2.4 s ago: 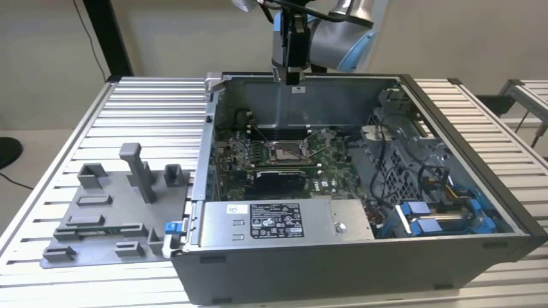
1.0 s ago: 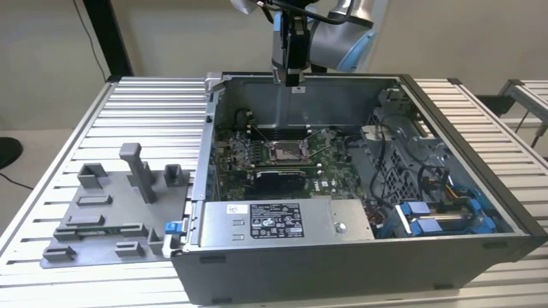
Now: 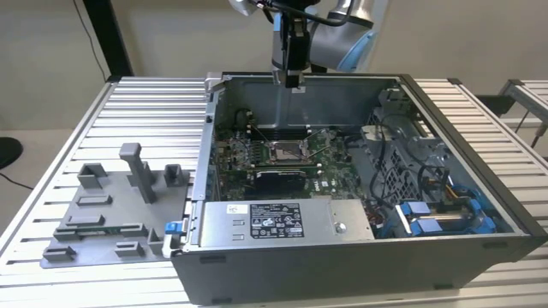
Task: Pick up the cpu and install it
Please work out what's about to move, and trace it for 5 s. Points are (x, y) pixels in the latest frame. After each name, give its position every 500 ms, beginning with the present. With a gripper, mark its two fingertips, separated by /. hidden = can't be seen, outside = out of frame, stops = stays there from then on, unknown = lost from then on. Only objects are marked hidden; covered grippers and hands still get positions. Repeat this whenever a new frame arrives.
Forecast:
silver square CPU chip: (289, 77) (289, 79) (289, 79) (289, 80) (289, 82) (289, 84) (289, 86) (289, 89) (289, 93) (288, 97) (288, 102)
gripper: (290, 80)/(290, 80) (289, 82)/(289, 82) (289, 82)/(289, 82) (289, 83)/(289, 83) (289, 86)/(289, 86) (288, 88)/(288, 88) (288, 90)/(288, 90) (288, 92)/(288, 92) (288, 95)/(288, 95) (287, 99)/(287, 99) (287, 104)/(287, 104)

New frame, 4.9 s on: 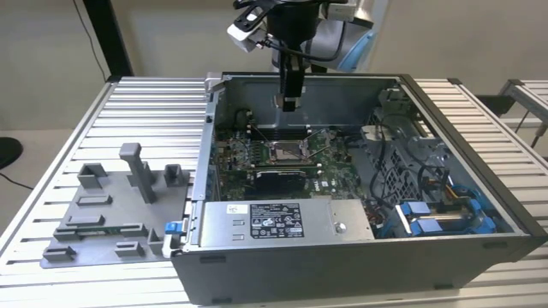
silver square CPU chip: (288, 101) (288, 105) (289, 108) (291, 110) (294, 111) (294, 113) (294, 113) (294, 114) (293, 114) stops
gripper: (287, 103)/(287, 103) (286, 107)/(286, 107) (286, 111)/(286, 111) (288, 112)/(288, 112) (293, 113)/(293, 113) (294, 115)/(294, 115) (293, 116)/(293, 116) (292, 116)/(292, 116) (291, 117)/(291, 117) stops

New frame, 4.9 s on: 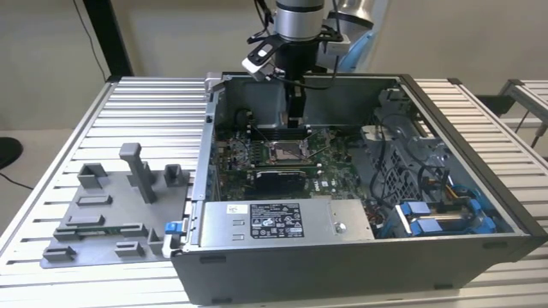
silver square CPU chip: (291, 118) (291, 119) (291, 121) (290, 123) (290, 125) (290, 127) (289, 129) (289, 131) stops
gripper: (291, 121)/(291, 121) (290, 122)/(290, 122) (290, 122)/(290, 122) (290, 124)/(290, 124) (290, 127)/(290, 127) (289, 129)/(289, 129) (289, 131)/(289, 131) (289, 133)/(289, 133) (288, 135)/(288, 135) stops

